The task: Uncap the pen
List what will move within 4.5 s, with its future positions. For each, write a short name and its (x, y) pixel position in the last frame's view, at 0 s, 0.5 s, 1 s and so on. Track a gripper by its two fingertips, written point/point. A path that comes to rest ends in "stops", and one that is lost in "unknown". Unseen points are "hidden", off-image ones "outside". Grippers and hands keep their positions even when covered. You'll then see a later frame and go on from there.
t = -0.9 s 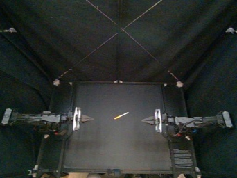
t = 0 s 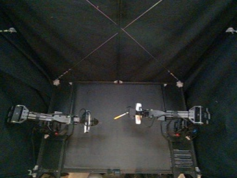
white pen with orange cap: (121, 116) (121, 116) (121, 116) (119, 118) (117, 120) (112, 120) (108, 120) (107, 119) stops
left gripper: (99, 121)/(99, 122) (100, 120)/(100, 123) (101, 120)/(101, 124) (101, 118)/(101, 123) (100, 117)/(100, 122) (99, 115)/(99, 123) (99, 115)/(99, 123) (101, 117)/(101, 122) stops
right gripper: (129, 113)/(129, 118) (126, 113)/(126, 117) (123, 113)/(124, 117) (121, 116)/(121, 119) (118, 119)/(119, 120) (114, 120)/(114, 121) (110, 119)/(110, 120) stops

